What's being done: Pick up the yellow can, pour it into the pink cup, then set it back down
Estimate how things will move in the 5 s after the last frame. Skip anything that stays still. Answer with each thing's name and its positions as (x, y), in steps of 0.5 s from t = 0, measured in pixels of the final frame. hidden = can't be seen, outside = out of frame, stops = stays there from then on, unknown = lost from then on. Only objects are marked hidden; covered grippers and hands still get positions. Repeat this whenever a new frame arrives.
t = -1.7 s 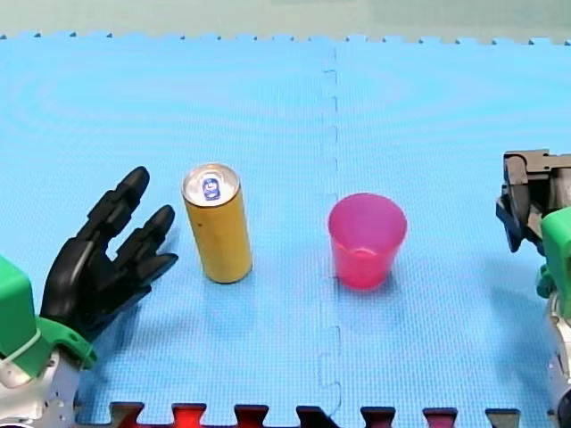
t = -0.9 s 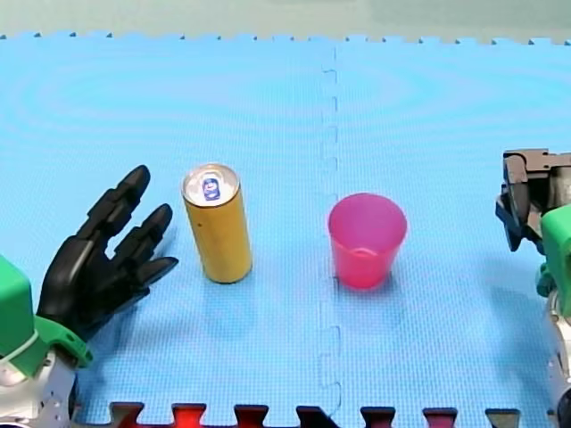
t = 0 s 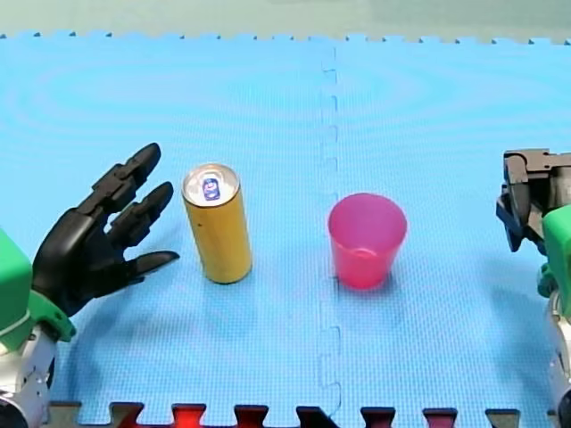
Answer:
yellow can: (219, 226) (219, 226) (219, 226) (219, 226) (219, 226) (219, 226) (219, 226) (219, 226) (219, 225) (226, 226) (234, 224)
robot's left hand: (172, 214) (183, 215) (195, 217) (202, 220) (209, 224) (212, 227) (214, 221) (218, 213) (225, 217) (236, 220) (250, 224)
robot's right hand: (504, 221) (510, 221) (513, 225) (516, 226) (516, 227) (517, 228) (519, 228) (521, 229) (521, 233) (520, 239) (518, 243)

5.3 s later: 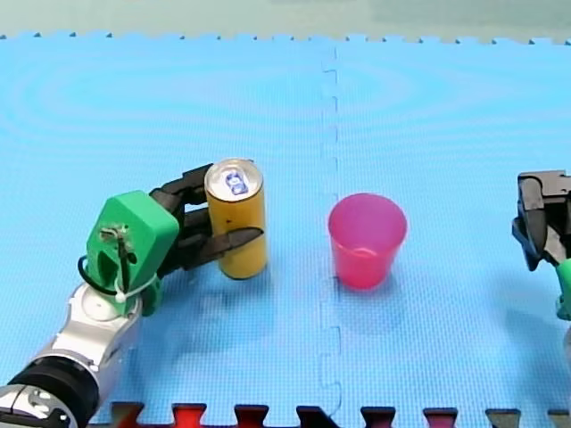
yellow can: (238, 220) (227, 216) (219, 216) (232, 155) (246, 159) (276, 150) (298, 129) (309, 136) (305, 134) stops
robot's left hand: (259, 219) (246, 214) (238, 212) (254, 154) (264, 162) (290, 159) (314, 135) (318, 135) (308, 133) (305, 137) (306, 140)
robot's right hand: (517, 243) (516, 244) (514, 242) (503, 239) (497, 239) (495, 241) (492, 244) (490, 242) (487, 241) stops

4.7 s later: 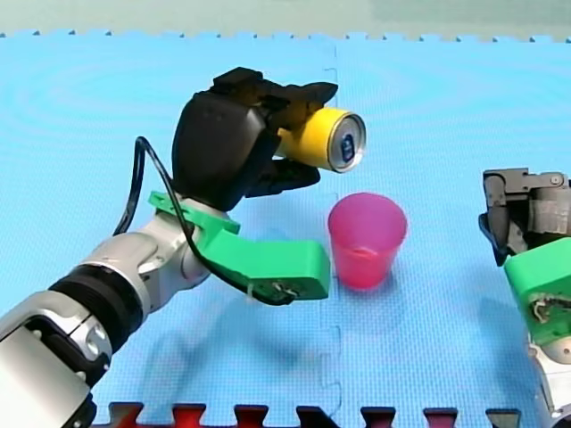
yellow can: (304, 132) (305, 131) (306, 129) (305, 127) (304, 127) (293, 128) (270, 127) (242, 127) (225, 135) (212, 156) (200, 189)
robot's left hand: (306, 139) (306, 140) (305, 137) (303, 136) (302, 136) (300, 137) (279, 138) (257, 134) (246, 135) (228, 153) (222, 188)

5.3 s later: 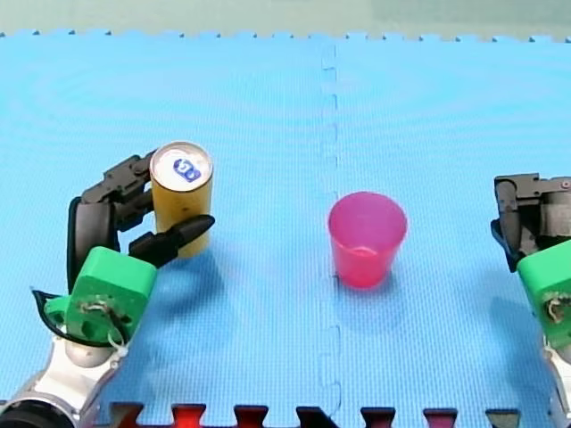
yellow can: (182, 201) (181, 209) (181, 217) (186, 222) (193, 224) (193, 228) (193, 232) (189, 234) stops
robot's left hand: (200, 198) (192, 205) (197, 211) (201, 215) (209, 219) (217, 231) (211, 233) (190, 231) (185, 230) (190, 231) (173, 219)
robot's right hand: (495, 247) (503, 248) (505, 248) (505, 247) (506, 246) (510, 246) (511, 245) stops

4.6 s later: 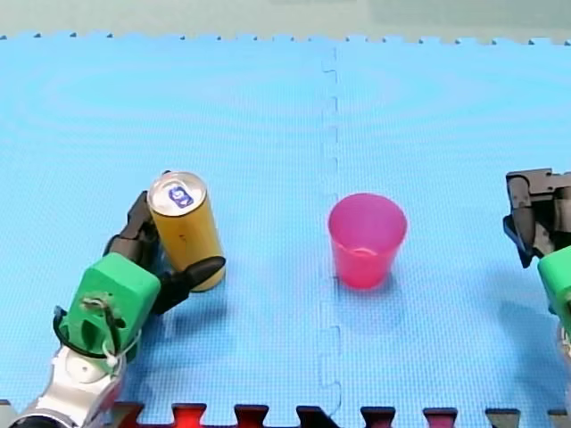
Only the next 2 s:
robot's left hand: (189, 228) (169, 217) (143, 225) (142, 230) (144, 231)

